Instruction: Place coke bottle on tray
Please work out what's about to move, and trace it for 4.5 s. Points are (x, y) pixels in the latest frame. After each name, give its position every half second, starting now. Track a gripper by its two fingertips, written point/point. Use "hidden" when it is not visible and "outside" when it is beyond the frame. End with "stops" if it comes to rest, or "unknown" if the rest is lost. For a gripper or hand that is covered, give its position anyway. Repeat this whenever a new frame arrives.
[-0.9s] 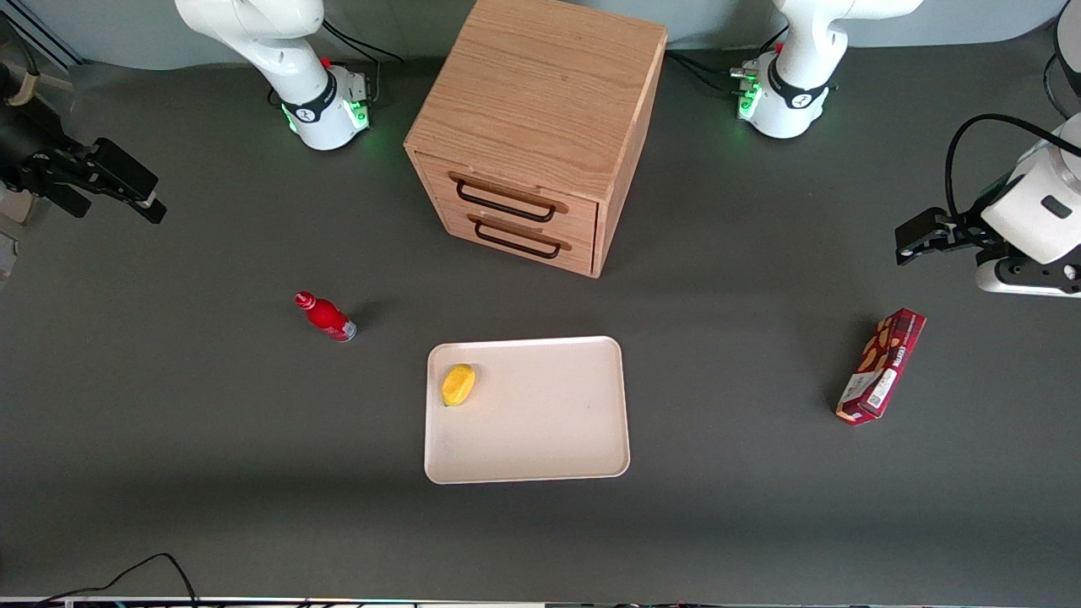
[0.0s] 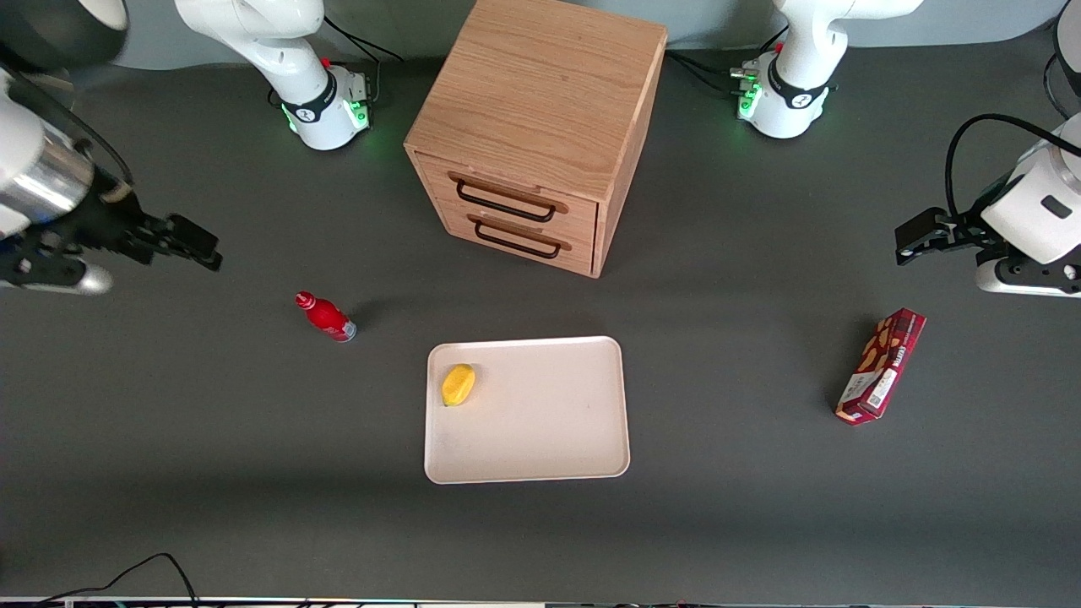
red coke bottle: (328, 317) (328, 317) (328, 318) (332, 319) (331, 318) (326, 319) (394, 381) (432, 432) (444, 444) (450, 447)
gripper: (154, 258)/(217, 264) (244, 309)/(295, 314) (286, 307)/(331, 311) (300, 307)/(327, 310) (308, 307)/(323, 308) (279, 298)/(298, 298) (361, 361)/(380, 362) (403, 429)/(420, 431) (417, 435)/(434, 438) (407, 439)/(439, 444)

